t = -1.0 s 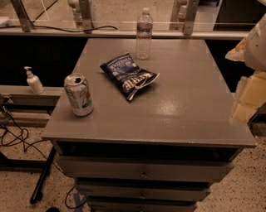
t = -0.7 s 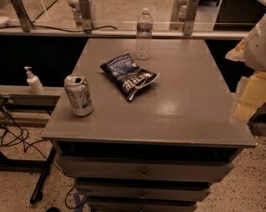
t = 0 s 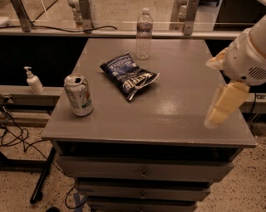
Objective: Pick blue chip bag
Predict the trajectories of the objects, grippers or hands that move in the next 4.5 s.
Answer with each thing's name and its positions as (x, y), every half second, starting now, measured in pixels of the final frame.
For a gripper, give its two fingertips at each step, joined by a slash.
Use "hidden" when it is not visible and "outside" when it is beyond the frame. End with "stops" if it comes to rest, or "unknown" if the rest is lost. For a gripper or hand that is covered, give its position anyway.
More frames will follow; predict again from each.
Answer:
blue chip bag: (128, 76) (128, 76) (128, 76) (128, 76) (128, 76) (127, 73) (125, 70) (126, 68) (129, 65) (138, 55)
robot gripper with yellow fingers: (209, 125)/(207, 63) (171, 125)/(172, 70) (144, 117)/(148, 66) (127, 109)/(132, 64) (121, 104)/(126, 67) (122, 94)/(124, 70) (124, 83)/(127, 69) (128, 75)/(130, 67) (132, 70)/(134, 62) (142, 57)/(144, 51)

